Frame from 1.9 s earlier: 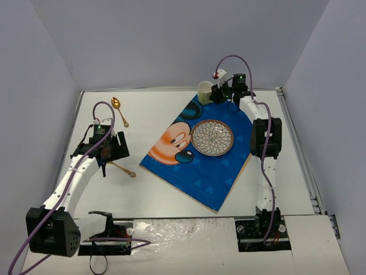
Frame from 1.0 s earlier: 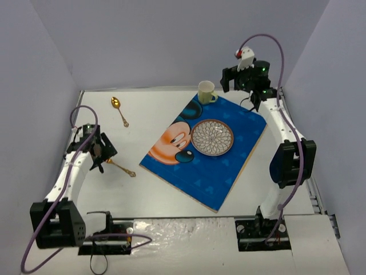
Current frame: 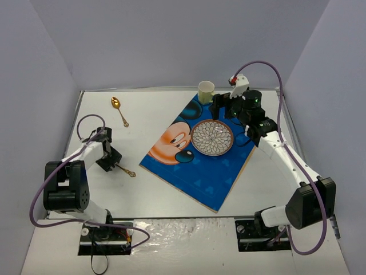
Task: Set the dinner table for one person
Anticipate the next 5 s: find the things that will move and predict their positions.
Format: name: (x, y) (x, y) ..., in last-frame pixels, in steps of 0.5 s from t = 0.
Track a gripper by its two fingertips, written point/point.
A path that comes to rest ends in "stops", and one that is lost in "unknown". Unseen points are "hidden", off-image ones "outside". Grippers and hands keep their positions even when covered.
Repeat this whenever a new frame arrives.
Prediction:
gold fork: (120, 167) (122, 169) (154, 154) (185, 159) (190, 163) stops
robot's left gripper: (113, 168)/(117, 163) (116, 166)/(116, 166) (146, 149)/(146, 149) (181, 154)/(181, 154) (189, 161)/(189, 161) (189, 162)/(189, 162) (186, 168)/(191, 162) (149, 128)/(165, 117) (112, 114)/(125, 107) (107, 110)/(117, 106) (109, 108)/(117, 105)
robot's right gripper: (210, 107)/(228, 102) (212, 112)/(231, 106) (215, 109)/(234, 104) (217, 111)/(236, 106) (218, 115)/(237, 109) (217, 116)/(237, 110) (217, 118)/(237, 111) (218, 118)/(238, 110) (214, 121)/(232, 112) (214, 123)/(232, 115) (216, 123)/(234, 115)

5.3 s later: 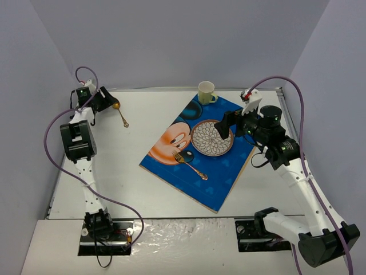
gold spoon: (120, 111) (120, 111) (122, 112) (126, 117) (141, 117) (154, 122) (157, 124) (158, 127) (158, 128) (161, 127) (192, 122)
robot's left gripper: (111, 103)/(117, 100) (114, 102)/(117, 100) (117, 103)/(117, 103) (117, 110)/(117, 110) (129, 101)/(129, 101) (148, 108)/(148, 108) (148, 108)/(148, 108) (150, 112)/(150, 112) (150, 113)/(150, 113) (151, 112)/(151, 112) (142, 120)/(157, 119)
robot's right gripper: (215, 125)/(233, 117) (214, 126)/(233, 118) (214, 126)/(232, 119) (203, 128)/(221, 120) (164, 128)/(178, 121) (154, 128)/(166, 122) (156, 127)/(160, 125) (156, 126)/(157, 125) (155, 127)/(157, 126) (156, 128)/(156, 128) (183, 124)/(183, 124)

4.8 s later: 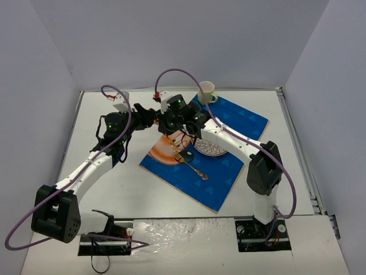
gold spoon: (164, 131) (225, 112) (235, 119) (232, 118) stops
robot's left gripper: (149, 113)/(155, 112) (133, 131)/(151, 130) (125, 151)/(144, 151) (125, 151)/(144, 152) (125, 152)/(144, 153) (126, 153)/(144, 153) (125, 153)/(144, 153) (106, 143)/(128, 142) (86, 148)/(110, 144) (74, 161)/(100, 156) (78, 165)/(102, 159)
robot's right gripper: (160, 129)/(160, 129) (217, 113)/(217, 113) (233, 119)/(233, 119) (231, 119)/(231, 119) (230, 115)/(230, 115) (230, 115)/(231, 114) (229, 116)/(236, 107) (257, 89)/(280, 80) (283, 104)/(314, 107) (293, 132)/(323, 141) (295, 144)/(324, 152)

